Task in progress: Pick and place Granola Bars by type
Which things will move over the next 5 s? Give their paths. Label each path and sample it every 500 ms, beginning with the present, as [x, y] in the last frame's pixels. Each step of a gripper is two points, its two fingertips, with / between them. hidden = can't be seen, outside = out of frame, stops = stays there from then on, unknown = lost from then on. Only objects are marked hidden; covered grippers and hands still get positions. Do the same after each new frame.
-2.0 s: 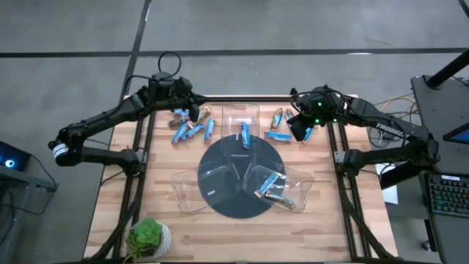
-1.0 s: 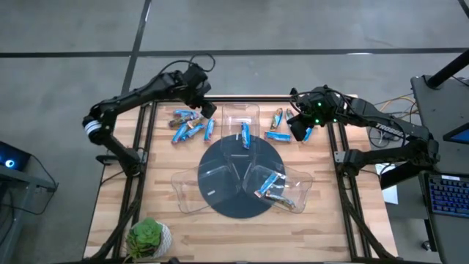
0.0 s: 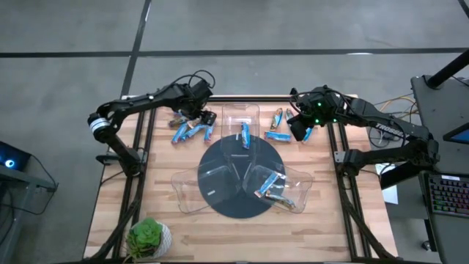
blue granola bar with pink end: [210, 130] [210, 130] [210, 130] [210, 130] [209, 130] [207, 130] [205, 130] [203, 130] [202, 129] [203, 123] [205, 114]
robot's left gripper: [198, 117]/[207, 120] [204, 123]/[212, 126] [205, 126]/[214, 128] [207, 126]/[216, 128] [204, 128]/[213, 130] [200, 129]/[209, 131] [201, 129]/[208, 131] [202, 130]/[205, 131] [203, 131]/[205, 131] [205, 124]/[207, 125] [206, 112]/[209, 113]

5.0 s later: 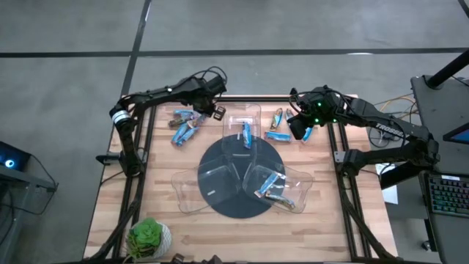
blue granola bar with pink end: [205, 114] [208, 109] [212, 115] [216, 130] [211, 163] [207, 178] [206, 184] [206, 189] stops
robot's left gripper: [206, 112]/[209, 113] [211, 103]/[213, 104] [213, 107]/[215, 108] [218, 130]/[220, 132] [212, 163]/[213, 165] [207, 181]/[209, 184] [205, 184]/[207, 188] [206, 181]/[210, 187] [213, 172]/[215, 175] [220, 161]/[220, 161] [221, 133]/[221, 133]

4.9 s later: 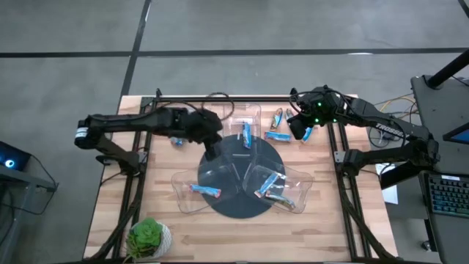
robot's left gripper: [221, 137]/[221, 137] [215, 122]/[215, 122] [212, 119]/[212, 119] [211, 117]/[211, 117] [209, 110]/[209, 110] [208, 108]/[208, 108] stops
robot's right gripper: [288, 121]/[288, 121] [287, 121]/[287, 121] [287, 121]/[287, 121] [288, 120]/[288, 120] [286, 116]/[286, 116] [283, 116]/[283, 116] [281, 118]/[281, 118] [281, 118]/[281, 118] [280, 122]/[280, 122] [281, 134]/[282, 128] [281, 138]/[282, 130]

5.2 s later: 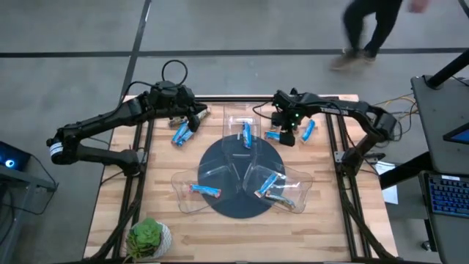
blue granola bar with pink end: [278, 136] [278, 136] [278, 136] [278, 135] [279, 134] [274, 127] [260, 136] [244, 150] [229, 164] [217, 175] [218, 177]
robot's left gripper: [206, 106]/[206, 106] [206, 105]/[206, 105] [206, 105]/[206, 105] [206, 105]/[206, 105] [206, 105]/[206, 105] [200, 107]/[200, 107] [196, 111]/[196, 111] stops
robot's right gripper: [280, 139]/[281, 131] [279, 140]/[280, 131] [280, 142]/[280, 134] [280, 140]/[281, 134] [283, 138]/[283, 136] [277, 130]/[277, 128] [261, 141]/[261, 138] [244, 162]/[244, 159] [230, 171]/[230, 169] [220, 181]/[221, 180] [218, 182]/[220, 181]

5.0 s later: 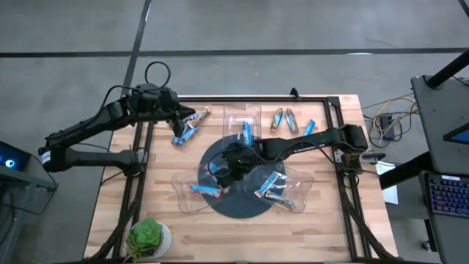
blue granola bar with pink end: [218, 177] [220, 179] [215, 197] stops
robot's left gripper: [195, 110]/[195, 110] [195, 110]/[195, 110] [195, 110]/[195, 110] [195, 110]/[195, 110] [195, 110]/[195, 110] [195, 110]/[195, 110] [196, 107]/[196, 107] [198, 105]/[198, 105] [207, 107]/[207, 107] [210, 106]/[210, 106] [203, 98]/[203, 98]
robot's right gripper: [218, 182]/[220, 181] [218, 184]/[221, 183] [217, 185]/[222, 182] [217, 184]/[221, 181] [224, 173]/[224, 172] [242, 148]/[242, 148] [266, 123]/[266, 123] [275, 124]/[275, 124] [278, 127]/[279, 127] stops

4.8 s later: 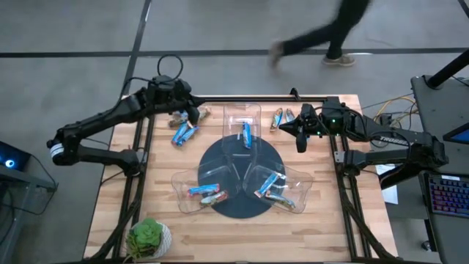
robot's left gripper: [205, 100]/[205, 100] [201, 100]/[201, 100] [200, 104]/[206, 111] [197, 114]/[204, 123] [190, 123]/[198, 132] [186, 131]/[195, 139] [186, 134]/[194, 142] [184, 138]/[192, 145] [184, 142]/[190, 147] stops

